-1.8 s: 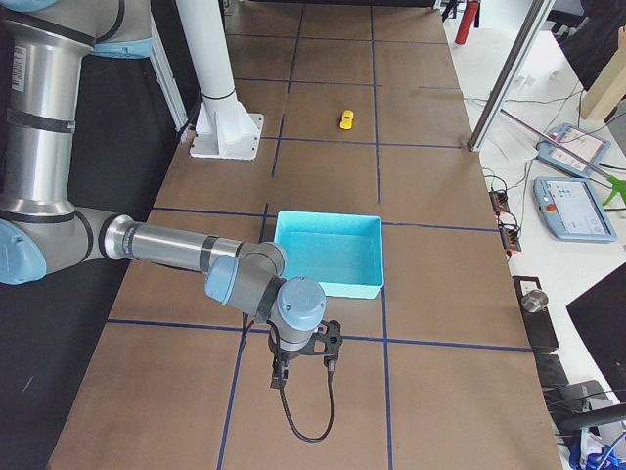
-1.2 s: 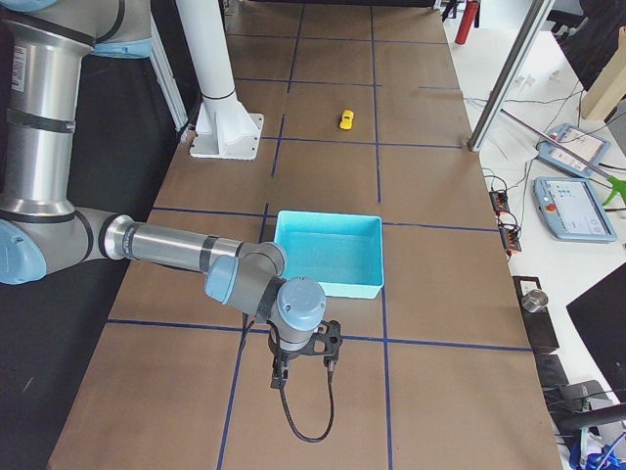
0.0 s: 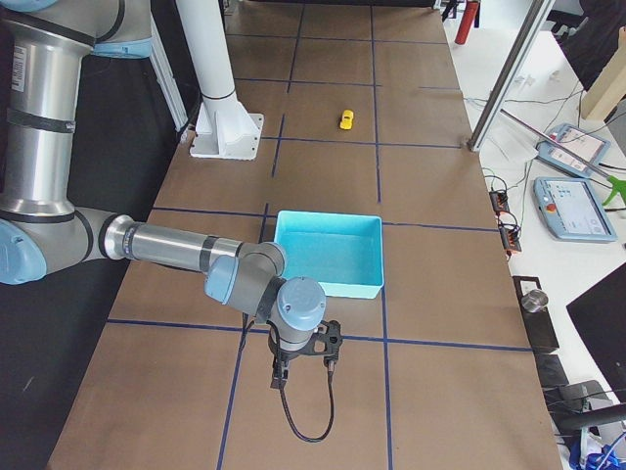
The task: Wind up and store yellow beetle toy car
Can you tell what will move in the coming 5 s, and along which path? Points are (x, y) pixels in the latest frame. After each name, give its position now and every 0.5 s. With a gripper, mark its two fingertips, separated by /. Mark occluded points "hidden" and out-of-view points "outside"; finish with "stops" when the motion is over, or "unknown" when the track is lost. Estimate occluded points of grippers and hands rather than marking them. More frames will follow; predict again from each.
robot's right gripper: (283, 339)/(277, 377) (283, 339)/(277, 377) (283, 339)/(277, 377) (283, 339)/(277, 377) (283, 339)/(277, 377) (286, 337)/(280, 375) (289, 335)/(284, 372) (288, 335)/(283, 373) (289, 336)/(284, 374) (292, 337)/(289, 375) (293, 337)/(291, 375)

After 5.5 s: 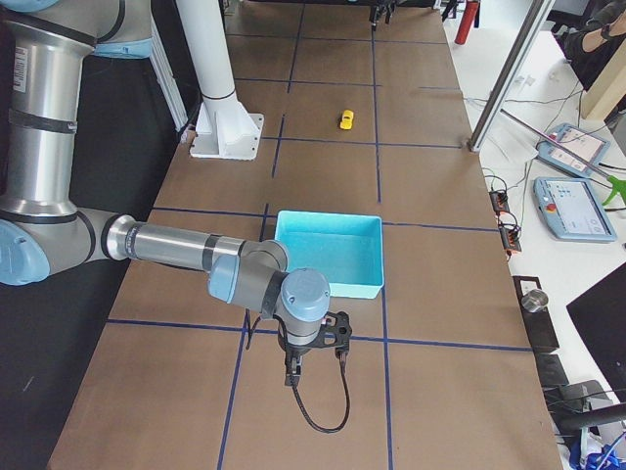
robot's left gripper: (390, 22)/(378, 29) (386, 48)/(369, 53) (378, 64)/(358, 67) (373, 86)/(352, 88) (371, 100)/(350, 100) (366, 105)/(345, 104) (360, 109)/(340, 107) (359, 112)/(339, 111) (358, 114)/(338, 113) (357, 116)/(339, 115) (358, 117)/(342, 117)

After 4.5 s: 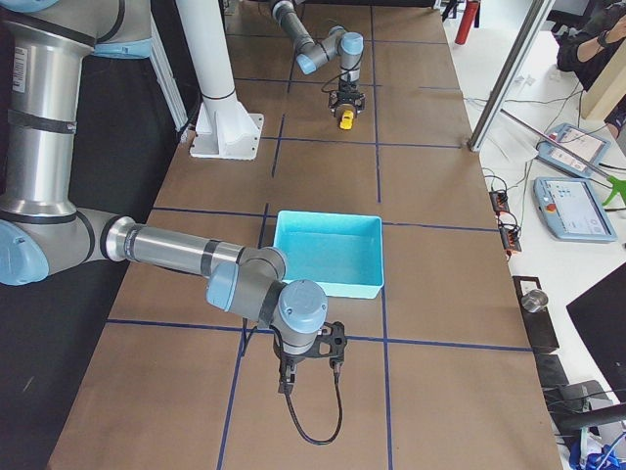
yellow beetle toy car: (346, 119) (346, 119) (345, 120) (341, 122) (337, 123) (336, 126) (335, 128) (335, 130) (336, 128) stops
robot's left gripper: (357, 116)/(339, 115) (357, 118)/(343, 117) (355, 118)/(345, 117) (355, 118)/(345, 118) (346, 124)/(335, 123) (342, 129)/(332, 128) (343, 131)/(332, 130) (343, 132)/(332, 131) (344, 130)/(334, 130) (345, 125)/(335, 124) (344, 122)/(334, 121)

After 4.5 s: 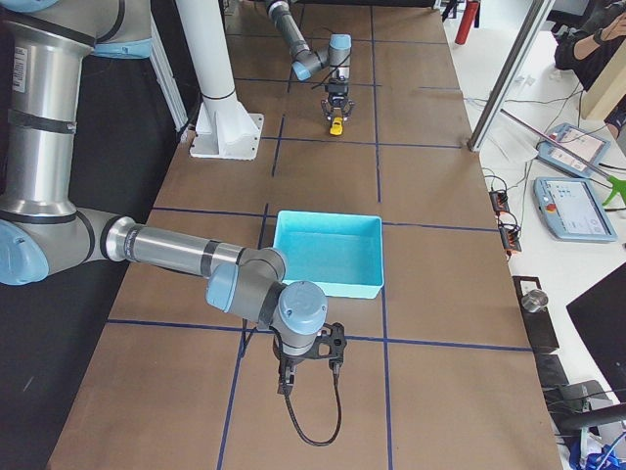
yellow beetle toy car: (336, 125) (336, 123) (335, 120) (334, 119) (334, 121) (329, 156) (325, 189) (324, 210) hidden hidden (324, 210)
robot's left gripper: (345, 125)/(335, 124) (344, 122)/(334, 121) (343, 118)/(334, 118) (343, 117)/(333, 116) (346, 115)/(329, 115) (348, 113)/(328, 113) (352, 97)/(332, 97) (356, 68)/(336, 70) (370, 20)/(354, 28) outside outside
robot's right gripper: (288, 344)/(284, 383) (288, 344)/(284, 383) (288, 344)/(284, 382) (288, 344)/(284, 382) (288, 344)/(284, 382) (288, 344)/(284, 382) (289, 343)/(285, 381) (310, 324)/(316, 359) (326, 271)/(343, 296) (323, 234)/(343, 255) (331, 186)/(354, 205)

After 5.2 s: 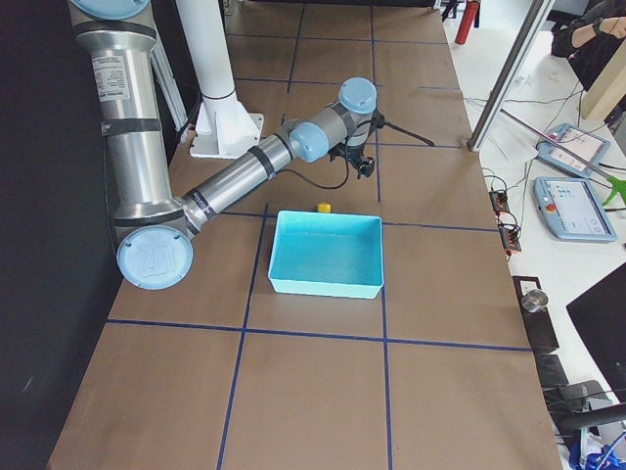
robot's right gripper: (334, 164)/(358, 179) (333, 147)/(360, 158) (315, 157)/(341, 166) (306, 183)/(332, 185) (308, 199)/(334, 199) (307, 204)/(333, 205) (307, 210)/(332, 211) (309, 211)/(334, 212) (308, 213)/(332, 214) (314, 215)/(326, 215) (317, 207)/(330, 207)

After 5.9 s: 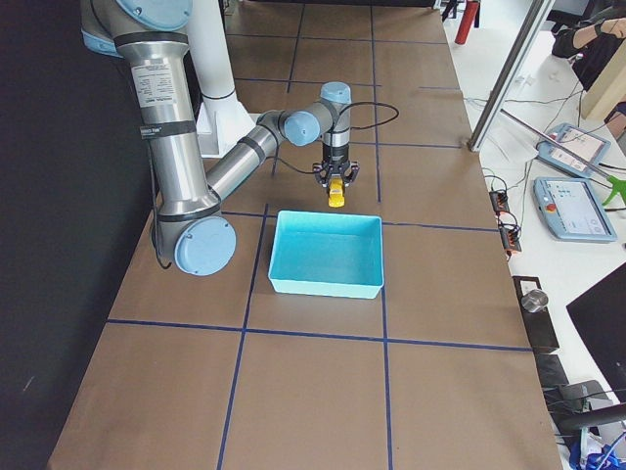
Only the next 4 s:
yellow beetle toy car: (335, 193) (335, 211) (335, 229) (335, 247) (333, 252) (330, 256) stops
robot's right gripper: (328, 193)/(342, 193) (325, 217)/(340, 216) (326, 233)/(341, 233) (328, 246)/(342, 246) (327, 253)/(341, 253) (324, 252)/(342, 252) (321, 245)/(347, 246) (336, 249)/(366, 256) (348, 271)/(380, 286)

